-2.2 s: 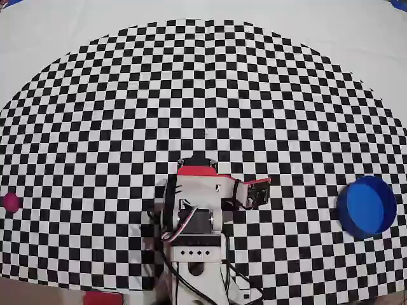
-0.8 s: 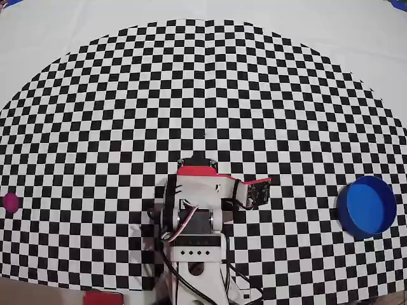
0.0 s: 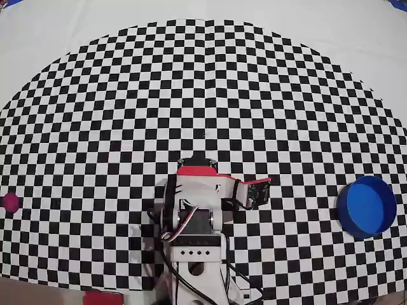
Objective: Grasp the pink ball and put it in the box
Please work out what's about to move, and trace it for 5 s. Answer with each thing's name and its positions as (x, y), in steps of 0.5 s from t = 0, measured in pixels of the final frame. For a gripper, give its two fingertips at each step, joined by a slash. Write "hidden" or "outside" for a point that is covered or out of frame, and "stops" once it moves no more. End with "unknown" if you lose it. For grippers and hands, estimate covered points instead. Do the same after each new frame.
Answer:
gripper: (202, 142)/(202, 141) (202, 142)/(202, 141) (202, 142)/(202, 141) (202, 142)/(202, 141) (202, 142)/(202, 141) (202, 142)/(202, 141) (201, 127)/(201, 127) (200, 82)/(199, 72) (206, 78)/(191, 65) (211, 80)/(183, 78) (203, 74)/(175, 75)

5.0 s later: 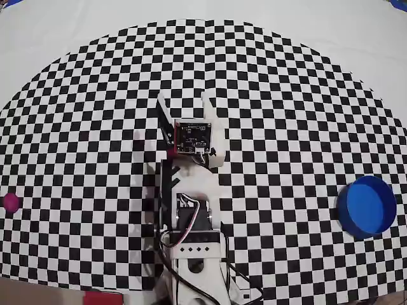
gripper: (203, 74)/(175, 75) (158, 79)/(130, 86) (116, 94)/(91, 107) (73, 120)/(53, 139) (49, 140)/(33, 163) (35, 160)/(22, 185) (33, 168)/(21, 192) (30, 174)/(20, 199) (29, 177)/(19, 200) (23, 173)/(14, 196) (20, 173)/(12, 195)

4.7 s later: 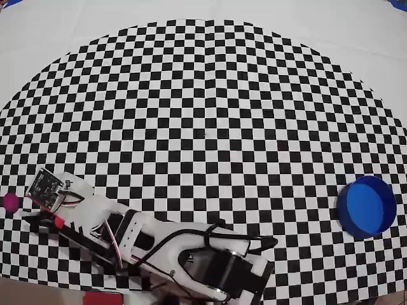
gripper: (21, 172)/(13, 195) (20, 173)/(12, 195) (20, 174)/(13, 195) (18, 174)/(11, 194) (17, 176)/(11, 196) (15, 176)/(9, 197) (13, 176)/(6, 196) (10, 174)/(4, 194) (9, 176)/(4, 196) stops

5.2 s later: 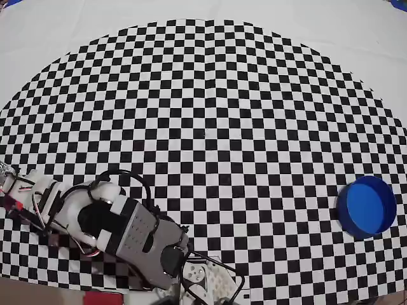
gripper: (9, 179)/(4, 199) (6, 177)/(2, 196) (6, 180)/(1, 199) (4, 180)/(0, 199) (3, 180)/outside (4, 181)/outside (6, 182)/(1, 200) (5, 182)/(1, 200) (5, 181)/(2, 190) (5, 181)/(3, 191) (1, 165)/outside

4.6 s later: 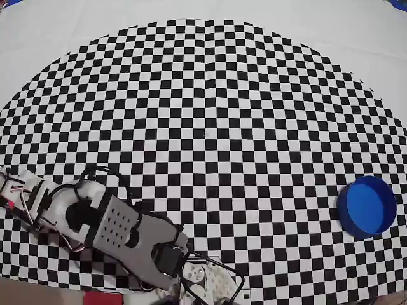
pink ball: hidden hidden hidden (29, 141) (51, 125) (78, 104) (134, 83) (182, 75) (230, 76) (279, 104) (328, 138)
gripper: (5, 181)/(3, 191) outside (2, 144)/outside (13, 121)/(7, 132) (36, 106)/(27, 118) (74, 78)/(62, 87) (136, 55)/(121, 60) (196, 46)/(180, 47) (246, 47)/(230, 46) (306, 72)/(291, 66) (357, 114)/(345, 104)

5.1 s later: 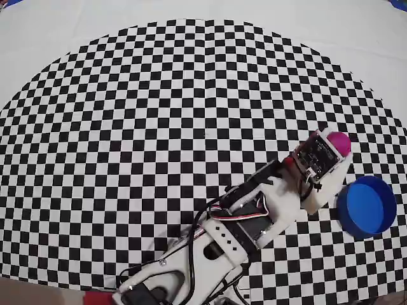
pink ball: (338, 144) (349, 167) (360, 190) (357, 196) hidden hidden hidden hidden hidden hidden hidden
gripper: (366, 124)/(354, 113) (389, 167)/(381, 154) (393, 180)/(386, 167) (393, 187)/(386, 174) (391, 193)/(385, 181) (394, 193)/(388, 181) (396, 195)/(390, 184) (406, 194)/(401, 182) outside/(405, 181) outside/(404, 183) outside

